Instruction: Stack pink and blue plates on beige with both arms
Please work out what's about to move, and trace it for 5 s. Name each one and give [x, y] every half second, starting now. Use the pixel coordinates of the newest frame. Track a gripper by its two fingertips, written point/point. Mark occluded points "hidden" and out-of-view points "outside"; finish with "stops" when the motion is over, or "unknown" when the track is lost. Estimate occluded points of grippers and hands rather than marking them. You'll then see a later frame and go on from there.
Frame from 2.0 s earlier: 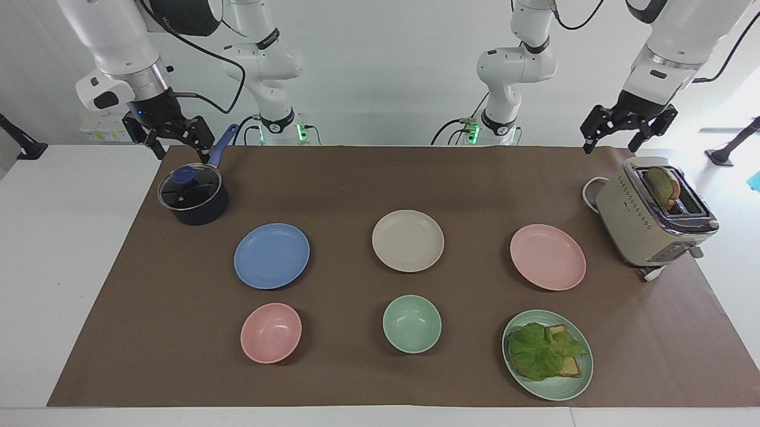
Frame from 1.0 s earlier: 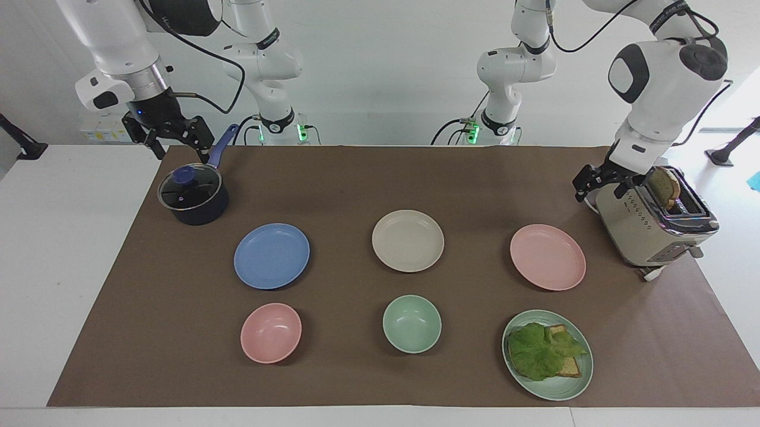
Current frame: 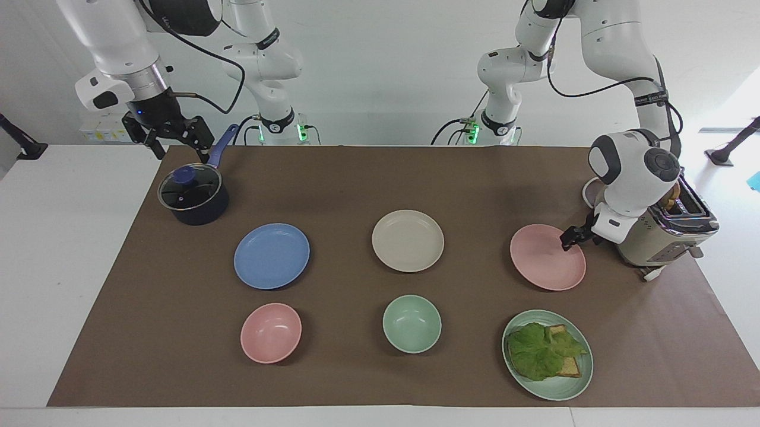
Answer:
pink plate: [547, 257] [547, 257] [544, 252] [539, 239] [464, 238] [426, 239] [414, 237] [407, 241] [413, 244] [410, 241] [408, 240]
robot's left gripper: [567, 249]/[595, 243] [568, 249]/[585, 244] [574, 244]/[576, 243] [572, 225]/[573, 224] [496, 225]/[497, 224] [457, 226]/[458, 226] [446, 225]/[447, 225] [438, 230]/[439, 230] [443, 233]/[446, 232] [439, 232]/[462, 227] [531, 211]/[563, 206]

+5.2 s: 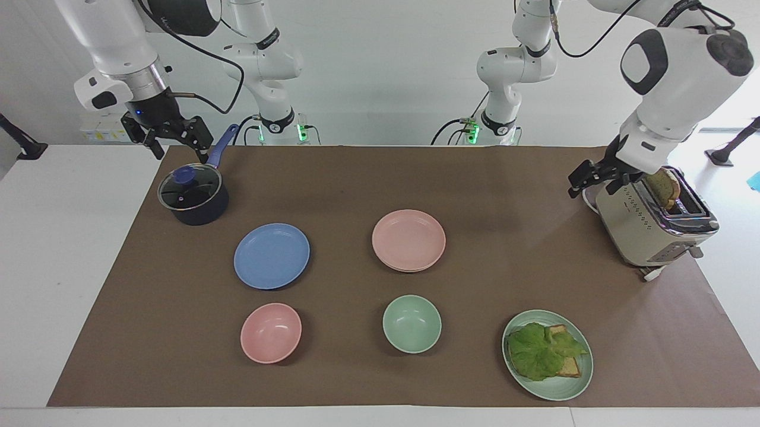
blue plate: [272, 256] [272, 256] [272, 256] [272, 256] [272, 256] [272, 256] [276, 252] [294, 226] [343, 211] [399, 223] [408, 231]
robot's left gripper: [574, 194]/[609, 191] [598, 160]/[639, 159] stops
robot's right gripper: [162, 156]/[203, 160] [162, 156]/[203, 160] [163, 168]/[204, 172] [201, 229]/[238, 230] [223, 258]/[256, 255] [229, 263]/[253, 259] [240, 258]/[243, 257] [238, 219]/[239, 218] [315, 207]/[316, 207] [365, 222]/[366, 222] [373, 230]/[375, 229]

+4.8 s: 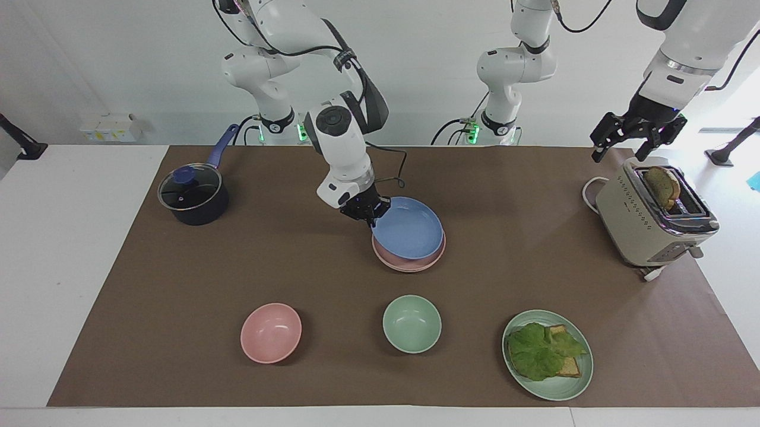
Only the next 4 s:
robot's right gripper: [371, 225]/[373, 225] [366, 231]/[380, 230] [322, 235]/[357, 234] [274, 222]/[313, 224] [223, 188]/[264, 190] [175, 152]/[218, 155] [162, 147]/[205, 149] stops

